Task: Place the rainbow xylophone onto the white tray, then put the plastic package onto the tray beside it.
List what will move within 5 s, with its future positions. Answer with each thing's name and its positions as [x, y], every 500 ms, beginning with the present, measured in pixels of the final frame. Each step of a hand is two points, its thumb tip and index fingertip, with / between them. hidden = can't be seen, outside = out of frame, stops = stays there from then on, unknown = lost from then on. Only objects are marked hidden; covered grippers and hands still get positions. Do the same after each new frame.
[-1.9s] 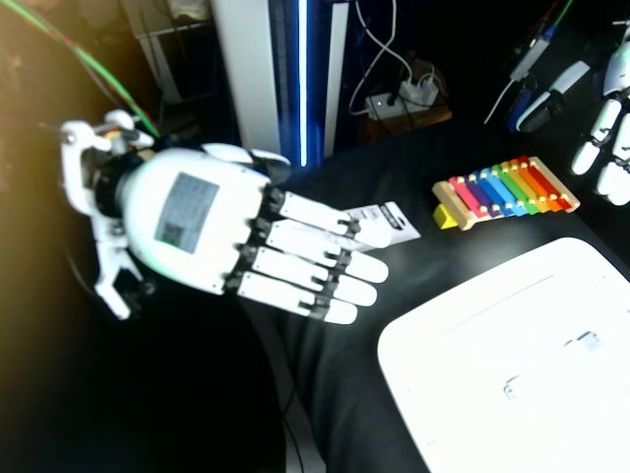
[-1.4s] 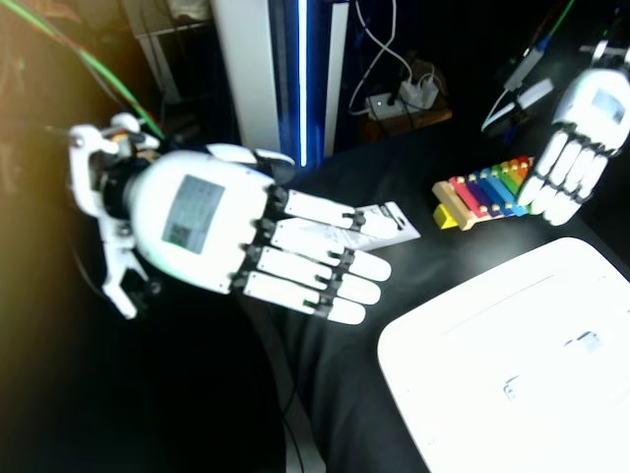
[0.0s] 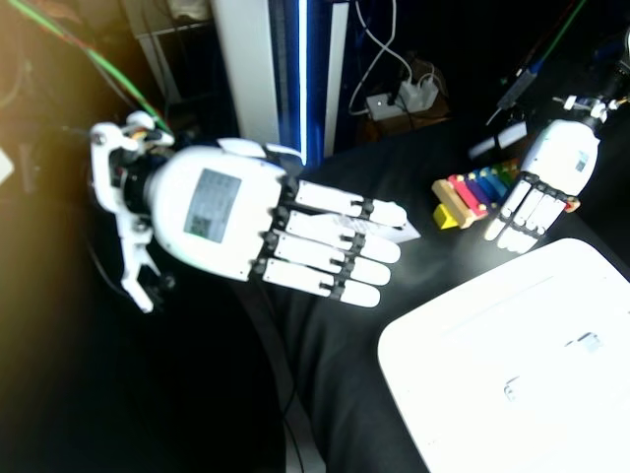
rainbow xylophone: [506, 192] [510, 194] [518, 191] [543, 184] [587, 191] [611, 243] [618, 305] [617, 333] [613, 339] [606, 342] [594, 346]
white tray: [537, 380] [537, 380] [537, 380] [537, 380] [537, 380] [537, 380] [537, 380] [537, 380] [536, 379] [543, 371] [549, 365]
left robot hand: [300, 160]/[405, 217] [300, 158]/[406, 216] [300, 158]/[407, 217] [301, 157]/[408, 218] [307, 156]/[413, 215] [314, 154]/[421, 211] [331, 145]/[451, 185] [347, 136]/[476, 154] [352, 133]/[484, 142] [355, 130]/[483, 143] [357, 127]/[484, 141]
right robot hand: [471, 156]/[487, 237] [476, 166]/[484, 239] [484, 162]/[491, 230] [510, 149]/[520, 219] [555, 150]/[587, 226] [568, 203]/[625, 288] [570, 263]/[628, 345] [564, 296]/[628, 376] [556, 304]/[628, 386] [551, 309]/[628, 388] [554, 319]/[628, 392]

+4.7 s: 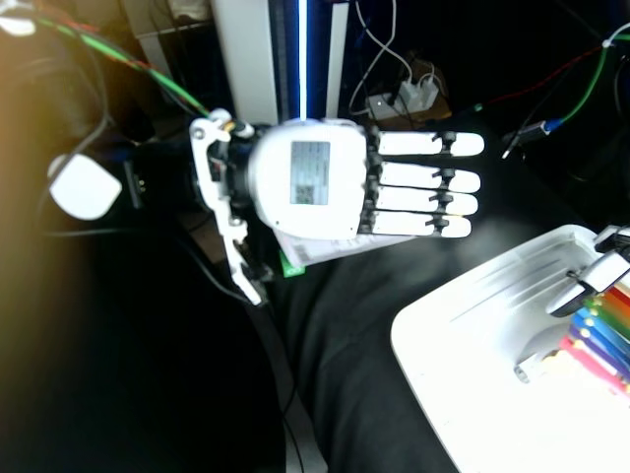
rainbow xylophone: [601, 343] [590, 349] stops
left robot hand: [356, 128]/[482, 144] [358, 126]/[485, 139] [360, 126]/[488, 139] [351, 122]/[483, 144] [326, 125]/[455, 164] [305, 144]/[422, 199] [301, 145]/[406, 216] [310, 150]/[407, 219] [309, 162]/[402, 225] [316, 175]/[403, 224] [320, 186]/[402, 226]
right robot hand: [549, 311]/[628, 389] [557, 324]/[628, 394] [540, 314]/[628, 394] [585, 233]/[628, 313] [601, 167]/[628, 241] [607, 148]/[628, 220] [602, 139]/[628, 209] [598, 141]/[628, 210] [588, 143]/[628, 212] [580, 146]/[628, 215] [572, 147]/[628, 217]

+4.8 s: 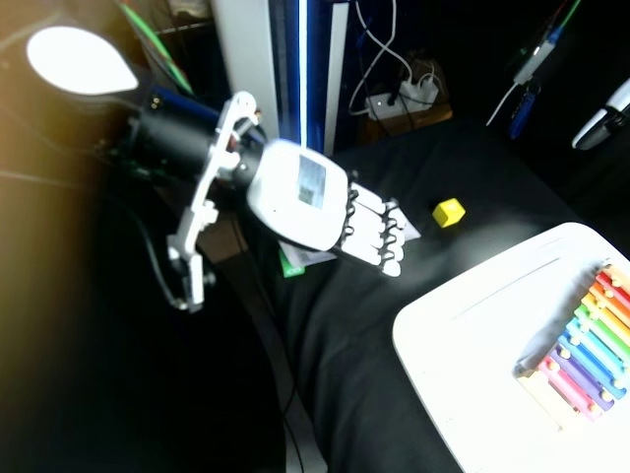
plastic package with white card: [345, 235] [345, 235] [345, 235] [345, 235] [346, 243] [348, 250] [342, 249] [339, 248] [348, 250] [380, 251] [424, 257]
left robot hand: [320, 182]/[404, 223] [320, 191]/[398, 230] [320, 201]/[393, 238] [319, 210]/[389, 248] [322, 220]/[386, 254] [327, 230]/[382, 258] [328, 232]/[373, 253] [331, 235]/[367, 248] [341, 235]/[379, 245] [374, 231]/[415, 237] [418, 231]/[464, 236]
right robot hand: [575, 147]/[628, 217] [569, 148]/[628, 218] [562, 149]/[628, 218] [558, 151]/[628, 219] [556, 150]/[628, 219] [553, 150]/[628, 219] [550, 148]/[628, 218] [547, 147]/[628, 217] [543, 151]/[628, 217] stops

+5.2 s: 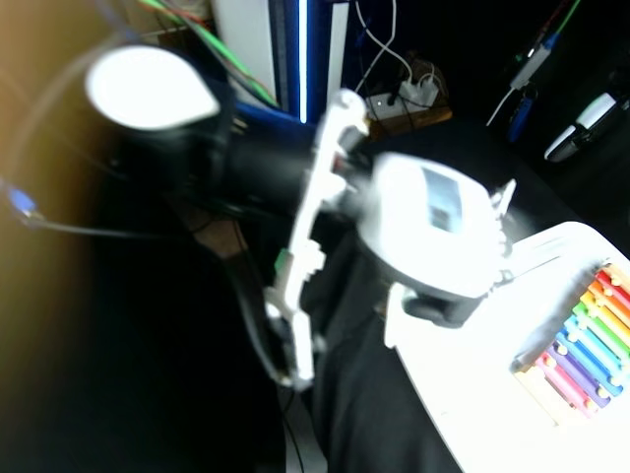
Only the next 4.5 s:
plastic package with white card: [447, 265] [500, 298] [556, 321] [518, 333] [495, 340] stops
left robot hand: [443, 239]/[489, 246] [512, 271]/[561, 276] [563, 294]/[608, 301] [528, 310]/[568, 323] [505, 318]/[555, 344] [487, 298]/[579, 343] [462, 236]/[590, 276] [436, 129]/[628, 177] [441, 71]/[618, 79] [415, 76]/[601, 58]
right robot hand: [546, 158]/[628, 223] [545, 157]/[628, 223] [546, 156]/[628, 222] [549, 152]/[628, 219] [551, 151]/[628, 217] [549, 151]/[628, 216] [548, 138]/[628, 202] [553, 112]/[628, 172] [566, 68]/[627, 127] [559, 54]/[622, 110]

